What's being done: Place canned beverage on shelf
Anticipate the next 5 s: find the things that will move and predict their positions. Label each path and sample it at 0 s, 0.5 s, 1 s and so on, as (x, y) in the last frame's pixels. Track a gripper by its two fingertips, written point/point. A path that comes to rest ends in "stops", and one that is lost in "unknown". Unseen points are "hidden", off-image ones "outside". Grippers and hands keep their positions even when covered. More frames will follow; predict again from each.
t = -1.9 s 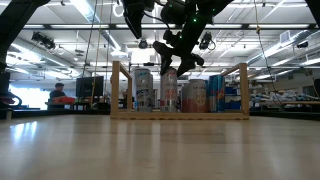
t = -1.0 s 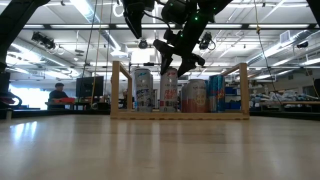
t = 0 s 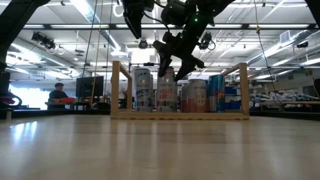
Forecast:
robot's right gripper: (160, 77)/(176, 81) (157, 74)/(172, 79) (161, 76)/(173, 79) (166, 76)/(177, 78) (165, 73)/(176, 76) (164, 77)/(176, 80) (162, 77)/(176, 81) (162, 76)/(176, 80) (163, 65)/(177, 70) (164, 56)/(177, 62) (176, 31)/(185, 39)

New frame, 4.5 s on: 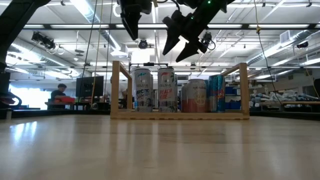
robot's left gripper: (134, 40)/(136, 39) (133, 40)/(137, 38) (124, 17)/(129, 12) outside outside outside (84, 32)/(77, 21) (72, 71)/(55, 63) (61, 97)/(37, 93) (51, 100)/(14, 98) (54, 102)/(23, 97)
robot's right gripper: (164, 56)/(177, 62) (176, 31)/(185, 39) outside/(207, 7) outside/(211, 5) (221, 0)/(217, 13) outside/(225, 14) outside/(226, 13) outside/(227, 11) (249, 8)/(233, 25) (256, 29)/(239, 43) (262, 35)/(242, 47)

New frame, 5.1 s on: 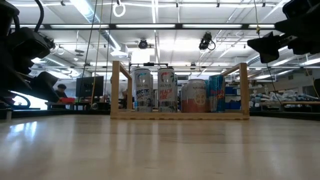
robot's left gripper: (56, 102)/(29, 96) (58, 100)/(31, 96) (59, 99)/(32, 95) (63, 80)/(37, 69) (65, 61)/(39, 43) (82, 57)/(69, 41) (86, 49)/(77, 32) (85, 47)/(76, 29) stops
robot's right gripper: (270, 32)/(246, 46) (315, 33)/(268, 51) (316, 33)/(268, 51) outside/(269, 15) outside outside outside stops

